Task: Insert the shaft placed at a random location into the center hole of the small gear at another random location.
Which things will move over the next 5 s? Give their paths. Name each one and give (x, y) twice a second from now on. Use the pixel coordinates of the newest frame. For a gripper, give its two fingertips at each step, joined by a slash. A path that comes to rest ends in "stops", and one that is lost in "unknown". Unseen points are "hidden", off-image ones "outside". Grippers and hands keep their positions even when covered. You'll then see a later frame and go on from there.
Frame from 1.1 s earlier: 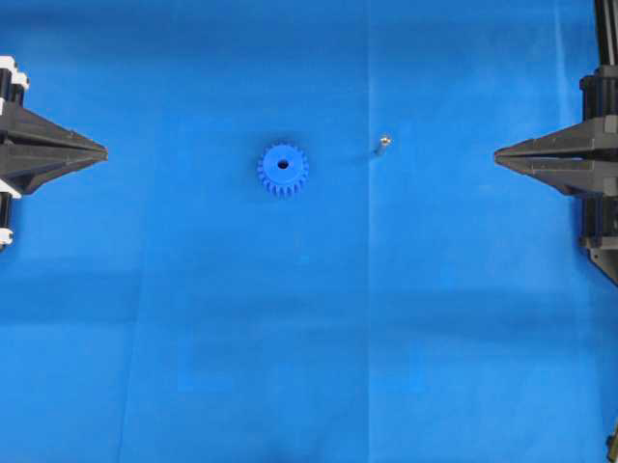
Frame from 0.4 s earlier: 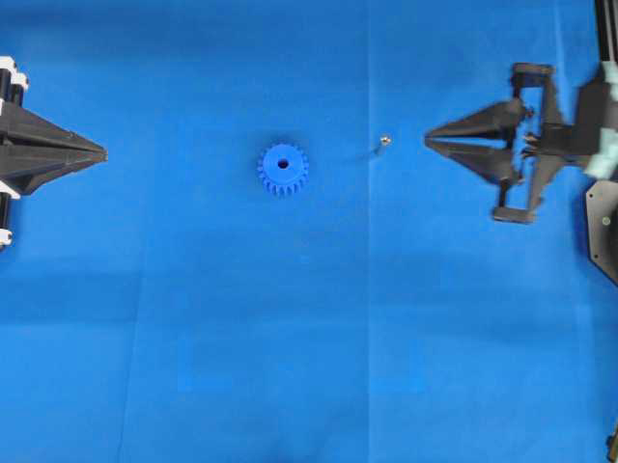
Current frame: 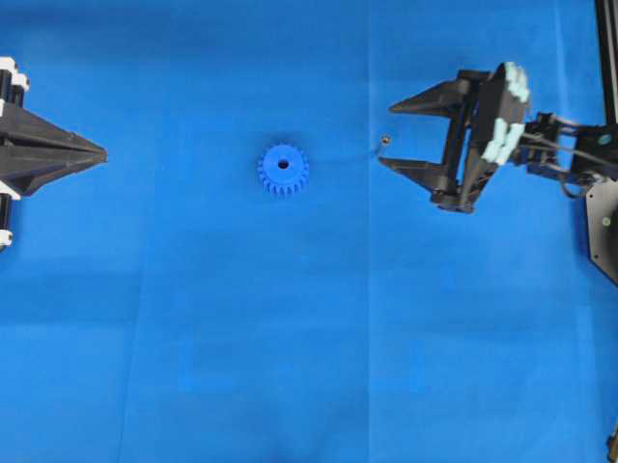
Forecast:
small metal shaft: (383, 144) (383, 144) (383, 143) (382, 140) (382, 134) (356, 135) (291, 143) (283, 145) (281, 151) (281, 150) (280, 146)
robot's right gripper: (377, 154)/(390, 108) (369, 152)/(385, 112) (373, 134)/(377, 125) (374, 134)/(376, 129) (379, 122)/(381, 117) (343, 125)/(345, 120) (274, 134)/(276, 129) (268, 136)/(269, 130) (266, 145)/(267, 140) (264, 140)/(266, 134) (264, 136)/(266, 131)

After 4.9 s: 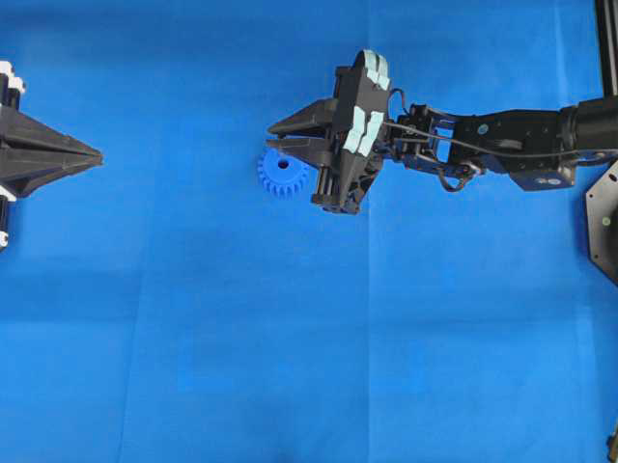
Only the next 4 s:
small metal shaft: (280, 144) (279, 154) (280, 158) (281, 162) stops
robot's right gripper: (264, 135)/(266, 130) (263, 147)/(264, 141) (263, 147)/(265, 142) (267, 157)/(269, 152) (267, 157)/(269, 152) (258, 181)/(276, 128) (264, 165)/(282, 107) (287, 169)/(304, 111) (366, 177)/(380, 118)

